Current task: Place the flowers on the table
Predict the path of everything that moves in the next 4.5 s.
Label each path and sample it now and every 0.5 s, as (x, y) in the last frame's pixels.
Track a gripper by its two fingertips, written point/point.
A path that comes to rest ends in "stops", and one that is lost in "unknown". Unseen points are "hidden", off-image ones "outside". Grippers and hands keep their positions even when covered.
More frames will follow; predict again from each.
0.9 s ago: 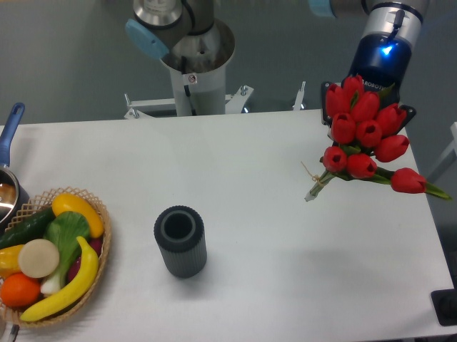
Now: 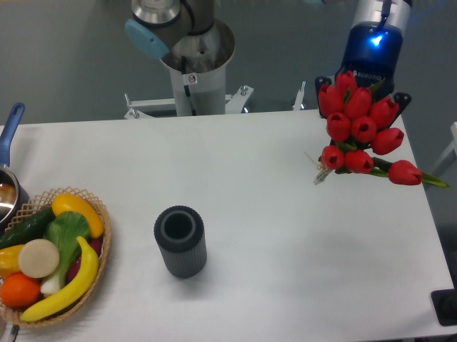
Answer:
bouquet of red tulips: (363, 135) (347, 149) (330, 166) (318, 185) (312, 196) (305, 206) (301, 211) (301, 212) stops
gripper: (359, 153)/(331, 146) (362, 147)/(336, 145) (342, 163)/(319, 161) (336, 176)/(316, 172) (329, 188)/(312, 181) (319, 203)/(303, 195) (317, 207)/(300, 198) (324, 209)/(292, 190) (336, 196)/(303, 177) (359, 140)/(324, 119)

